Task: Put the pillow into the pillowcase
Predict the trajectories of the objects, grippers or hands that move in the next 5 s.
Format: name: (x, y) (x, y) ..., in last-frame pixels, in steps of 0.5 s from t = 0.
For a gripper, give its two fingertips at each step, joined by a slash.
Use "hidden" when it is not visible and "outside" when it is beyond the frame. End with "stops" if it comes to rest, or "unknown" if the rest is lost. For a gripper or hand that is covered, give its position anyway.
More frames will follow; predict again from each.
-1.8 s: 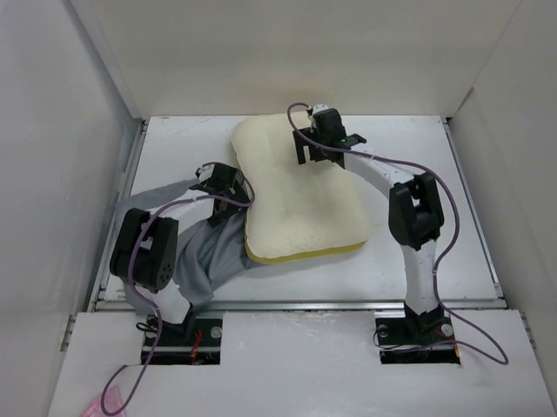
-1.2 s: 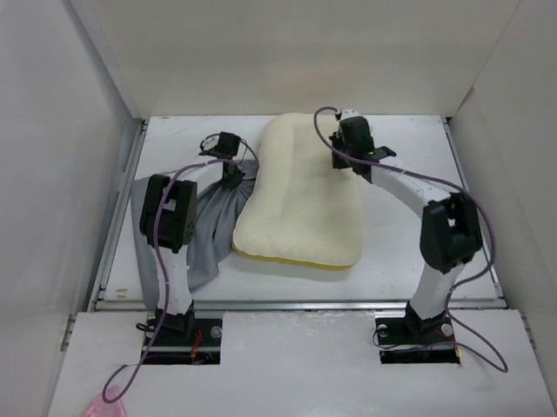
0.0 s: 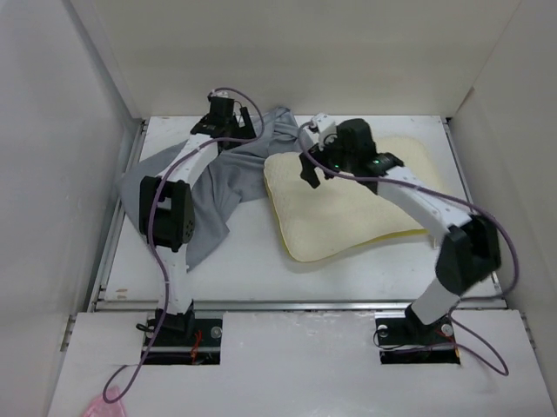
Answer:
cream pillow with yellow edge: (355, 196) (361, 192) (383, 176) (393, 178) (400, 182) (403, 183) (403, 185) (402, 189) (403, 190) (405, 195) (395, 198)
grey pillowcase: (202, 180) (202, 180) (205, 181) (207, 181) (215, 201) (218, 211) stops
robot's left gripper: (223, 146)/(251, 137) (235, 147)/(262, 140) (267, 180)/(281, 177) (274, 190)/(276, 190) (269, 218)/(297, 220) (262, 190)/(288, 191) (272, 195)/(290, 198) (275, 198)/(285, 200) (275, 197)/(287, 200) (278, 199)/(281, 200) (285, 172)/(287, 173)
robot's right gripper: (301, 176)/(321, 158) (314, 173)/(314, 173) (360, 117)/(360, 117) (368, 120)/(368, 120) (380, 120)/(380, 120) (380, 127)/(380, 127) (379, 131)/(379, 131) (378, 142)/(378, 142) (379, 141)/(379, 141) (380, 145)/(380, 145) (363, 151)/(363, 151)

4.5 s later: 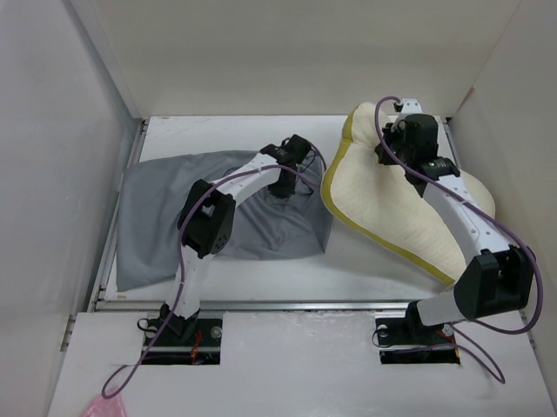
cream pillow with yellow edge: (405, 195) (393, 198) (380, 214) (365, 229) (364, 230) (368, 230) (357, 258) (346, 244) (345, 217) (347, 209) (365, 203)
grey pillowcase: (218, 211) (215, 212) (210, 213) (201, 214) (198, 214) (198, 214) (192, 223) (184, 220) (190, 208) (204, 191) (226, 179)
robot's left gripper: (279, 196)/(281, 197) (286, 174)/(288, 174) (287, 169)/(289, 170) (283, 173)/(285, 173) (271, 187)/(273, 187) (273, 173)/(275, 173) (274, 159)/(276, 159) (263, 175)/(266, 175) (287, 182)/(290, 183) (276, 203)/(278, 203) (291, 196)/(293, 196)
robot's right gripper: (379, 148)/(379, 148) (363, 149)/(363, 149) (342, 160)/(342, 160) (306, 184)/(333, 188) (315, 148)/(342, 142) (305, 167)/(305, 167) (283, 200)/(283, 200) (272, 187)/(272, 187) (292, 144)/(293, 144) (308, 129)/(308, 130) (335, 115)/(335, 116)

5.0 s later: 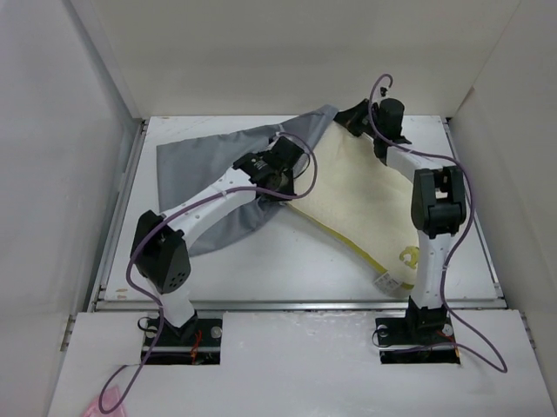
cream pillow with yellow edge: (366, 203) (363, 208) (361, 213) (361, 214) (360, 214) (358, 216) (358, 220) (357, 222) (357, 222) (356, 223) (345, 235)
grey pillowcase: (226, 178) (227, 193) (223, 203) (222, 204) (221, 207) (218, 213) (218, 214) (218, 214) (218, 214) (218, 214) (207, 212)
robot's left gripper: (286, 198)/(289, 198) (339, 142)/(341, 142) (278, 164)/(308, 164) (268, 150)/(296, 148) (285, 166)/(290, 166) (279, 176)/(283, 176) (280, 171)/(285, 170) (265, 185)/(285, 183) (267, 171)/(286, 168) (287, 176)/(289, 175) (281, 153)/(284, 152)
robot's right gripper: (334, 115)/(334, 116) (322, 109)/(322, 109) (307, 135)/(324, 140) (320, 155)/(338, 151) (313, 143)/(331, 133) (296, 163)/(299, 161) (304, 163)/(305, 162) (312, 162)/(312, 162) (312, 162)/(312, 162) (311, 164)/(312, 164) (303, 158)/(304, 158)

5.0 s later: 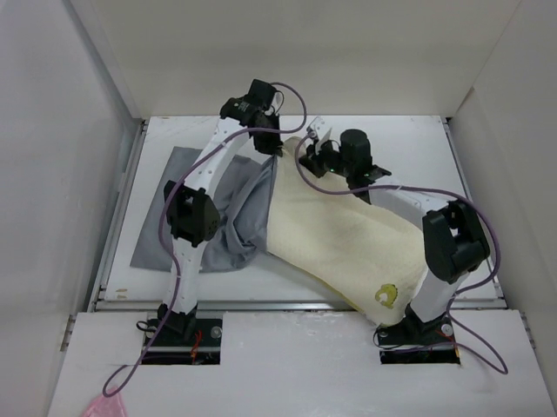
cream pillow with yellow edge: (344, 236) (342, 247) (341, 249) (336, 252) (331, 245) (331, 241) (331, 242) (326, 231) (320, 205) (319, 196) (304, 192)
grey pillowcase: (205, 212) (203, 215) (202, 216) (199, 219) (205, 209) (202, 207) (204, 206) (199, 199) (206, 184) (209, 181) (211, 185)
robot's left gripper: (278, 154)/(281, 154) (263, 173)/(270, 172) (258, 163)/(261, 163) (277, 152)/(280, 152) (320, 181)/(322, 181) (282, 164)/(304, 164) (257, 209)/(285, 210) (264, 205)/(267, 205) (278, 184)/(281, 184) (283, 205)/(285, 206) (313, 222)/(316, 223)
robot's right gripper: (297, 162)/(298, 161) (296, 175)/(296, 174) (295, 177)/(296, 176) (276, 187)/(276, 186) (288, 163)/(288, 162) (320, 153)/(338, 154) (293, 223)/(312, 205) (297, 219)/(297, 219) (298, 188)/(298, 188) (306, 180)/(306, 180) (289, 169)/(289, 169)

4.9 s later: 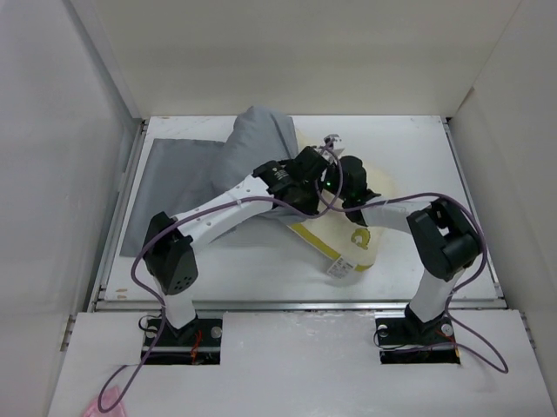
cream pillow with yellow edge: (305, 190) (297, 198) (293, 202) (288, 202) (287, 202) (287, 202) (287, 202) (290, 203) (295, 206) stops
grey pillowcase: (213, 183) (203, 194) (202, 199) (201, 198) (201, 198) (203, 195) (204, 192) (224, 185) (236, 180) stops
robot's left gripper: (314, 214)/(316, 214) (292, 215)/(319, 221) (254, 140)/(288, 136) (252, 147)/(281, 147) (249, 138)/(274, 138) (260, 137)/(262, 137) (294, 140)/(297, 140) (339, 171)/(341, 172) (305, 160)/(335, 169) (268, 239)/(300, 246) (267, 272)/(296, 271)
robot's right gripper: (291, 172)/(291, 172) (288, 180)/(298, 178) (305, 147)/(326, 137) (301, 166)/(316, 153) (297, 169)/(308, 159) (300, 165)/(300, 165) (289, 159)/(289, 159) (301, 162)/(304, 161) (332, 161)/(356, 163) (322, 221)/(347, 210) (312, 249)/(334, 235)

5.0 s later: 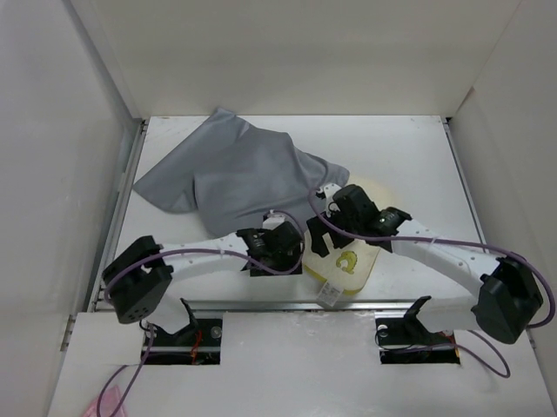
cream pillow with yellow edge: (295, 206) (292, 201) (274, 187) (256, 191) (260, 190) (259, 191) (257, 190) (249, 187) (236, 183) (232, 180) (228, 182)
grey pillowcase: (236, 180) (234, 176) (224, 171) (210, 178) (212, 181) (214, 178) (222, 166) (222, 164) (213, 163) (201, 156) (199, 157)
robot's left gripper: (267, 272)/(296, 271) (288, 259)/(290, 259) (296, 254)/(299, 255) (297, 265)/(327, 274) (268, 237)/(305, 235) (254, 217)/(285, 214) (274, 208)/(309, 214) (310, 213)/(341, 223) (295, 208)/(298, 208) (270, 176)/(274, 176) (269, 179)/(273, 179)
robot's right gripper: (312, 249)/(334, 235) (320, 233)/(320, 233) (302, 192)/(302, 192) (281, 198)/(299, 194) (320, 167)/(345, 167) (315, 193)/(332, 190) (333, 185)/(356, 183) (360, 185)/(382, 189) (353, 182)/(373, 183) (303, 189)/(320, 184) (282, 177)/(283, 177)

